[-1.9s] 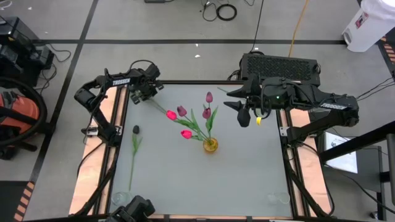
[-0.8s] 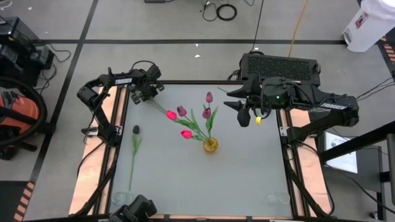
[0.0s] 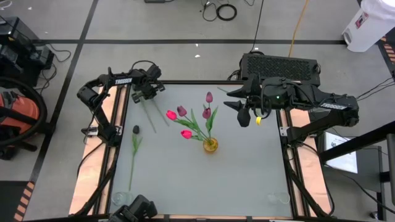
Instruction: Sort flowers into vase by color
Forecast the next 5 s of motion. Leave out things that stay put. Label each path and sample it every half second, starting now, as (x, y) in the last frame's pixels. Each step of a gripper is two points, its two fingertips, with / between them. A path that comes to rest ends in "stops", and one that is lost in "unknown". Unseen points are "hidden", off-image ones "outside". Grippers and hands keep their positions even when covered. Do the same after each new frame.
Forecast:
pink tulip: (155, 104) (153, 94) (153, 69) (160, 52) (170, 45) (187, 60) (195, 78) (197, 92) (206, 104) (214, 112) (219, 116)
robot's left gripper: (152, 99)/(152, 98) (152, 94)/(152, 94) (152, 67)/(152, 67) (156, 38)/(156, 38) (170, 42)/(170, 42) (188, 58)/(188, 58) (195, 74)/(196, 74) (198, 90)/(198, 90) (210, 107)/(210, 107) (221, 112)/(221, 112) (224, 119)/(224, 120)
robot's right gripper: (224, 103)/(227, 95) (224, 103)/(227, 95) (224, 103)/(227, 95) (224, 103)/(227, 95) (225, 104)/(228, 96) (226, 105)/(228, 97) (226, 112)/(228, 104) (226, 112)/(228, 105) (227, 108)/(230, 102) (229, 110)/(232, 104) (232, 115)/(234, 108)

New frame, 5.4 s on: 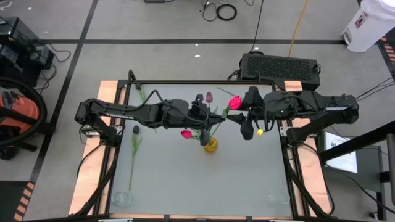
pink tulip: (223, 120) (223, 121) (223, 118) (223, 120) (227, 120) (232, 120) (223, 126) (219, 128) (218, 126) (214, 128) (213, 130)
robot's left gripper: (224, 119)/(224, 119) (225, 120)/(225, 120) (225, 119)/(225, 119) (223, 119)/(224, 122) (220, 117)/(221, 122) (188, 96)/(191, 102) (162, 92)/(166, 96) stops
robot's right gripper: (225, 116)/(227, 109) (224, 115)/(226, 108) (222, 113)/(222, 113) (222, 114)/(222, 114) (227, 115)/(227, 115) (232, 118)/(232, 118) (220, 124)/(220, 124) (217, 122)/(217, 122) (216, 121)/(216, 121) (212, 126)/(212, 126) (212, 127)/(212, 127)

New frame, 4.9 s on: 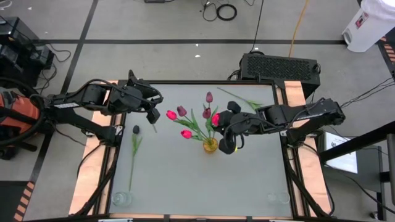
pink tulip: (213, 130) (213, 131) (212, 132) (211, 133) (210, 136) (204, 136) stops
robot's left gripper: (160, 93)/(163, 98) (160, 93)/(163, 98) (160, 93)/(163, 98) (160, 93)/(163, 98) (160, 93)/(163, 98) (160, 93)/(163, 98) (160, 93)/(163, 98) (147, 98)/(151, 102) (136, 101)/(139, 104) (148, 123)/(152, 126) (160, 143)/(162, 147)
robot's right gripper: (212, 128)/(212, 128) (213, 126)/(213, 126) (210, 130)/(210, 130) (210, 130)/(210, 130) (208, 134)/(209, 128) (211, 132)/(213, 122) (230, 134)/(231, 125) (240, 134)/(243, 124) (260, 125)/(263, 118) (250, 136)/(252, 129) (238, 148)/(241, 141)

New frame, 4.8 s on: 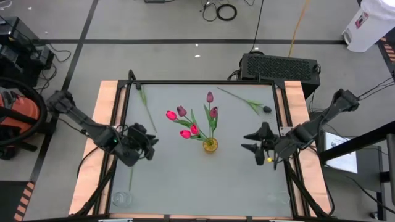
robot's left gripper: (156, 137)/(159, 140) (167, 151)/(170, 154) (175, 152)/(178, 156) (183, 148)/(186, 152) (185, 142)/(188, 146) (185, 145)/(188, 149) (186, 146)/(188, 150) (186, 147)/(189, 151) (186, 147)/(189, 151) (186, 148)/(189, 152) (190, 151)/(192, 156)
robot's right gripper: (242, 145)/(244, 138) (231, 153)/(233, 146) (224, 155)/(227, 147) (219, 153)/(221, 146) (217, 149)/(219, 142) (215, 150)/(217, 142) (214, 150)/(216, 141) (212, 149)/(214, 140) stops

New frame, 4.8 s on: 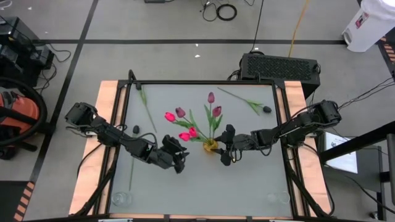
robot's left gripper: (187, 150)/(189, 154) (192, 148)/(193, 152) (196, 147)/(198, 151) (198, 146)/(199, 150) (199, 147)/(200, 152) (198, 147)/(199, 152) (198, 147)/(199, 151) (198, 147)/(200, 151) (191, 151)/(193, 155) (166, 146)/(168, 150) (150, 139)/(153, 143)

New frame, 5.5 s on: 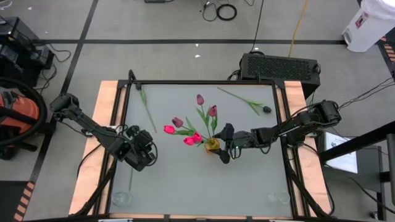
pink tulip: (203, 141) (203, 140) (203, 140) (201, 141) (197, 141) (196, 137) (197, 126) (198, 113) (201, 96) (186, 88) (180, 80)
amber glass vase: (212, 144) (212, 144) (212, 144) (212, 144) (213, 143) (213, 139) (213, 131) (213, 120) (212, 106) (199, 98) (192, 93)
pink tulip: (188, 135) (188, 135) (188, 136) (186, 138) (183, 141) (184, 136) (184, 123) (185, 108) (188, 91) (173, 86) (167, 78)
pink tulip: (199, 142) (199, 142) (199, 142) (197, 143) (193, 142) (193, 138) (193, 127) (194, 113) (197, 95) (182, 87) (177, 80)
purple tulip: (193, 133) (193, 133) (193, 133) (191, 135) (188, 137) (188, 132) (189, 120) (191, 106) (194, 89) (178, 84) (173, 76)
purple tulip: (206, 121) (205, 121) (205, 121) (201, 122) (195, 124) (196, 120) (199, 109) (203, 96) (208, 81) (193, 72) (189, 66)
purple tulip: (213, 126) (213, 126) (212, 125) (208, 128) (197, 134) (198, 130) (200, 119) (202, 106) (206, 90) (191, 81) (186, 73)
robot's right gripper: (209, 150)/(212, 137) (209, 148)/(212, 136) (209, 148)/(212, 137) (209, 145)/(211, 139) (210, 145)/(211, 139) (210, 142)/(212, 136) (210, 133)/(212, 128) (209, 118)/(213, 113) (210, 103)/(215, 99) (194, 96)/(198, 92) (188, 89)/(193, 85)

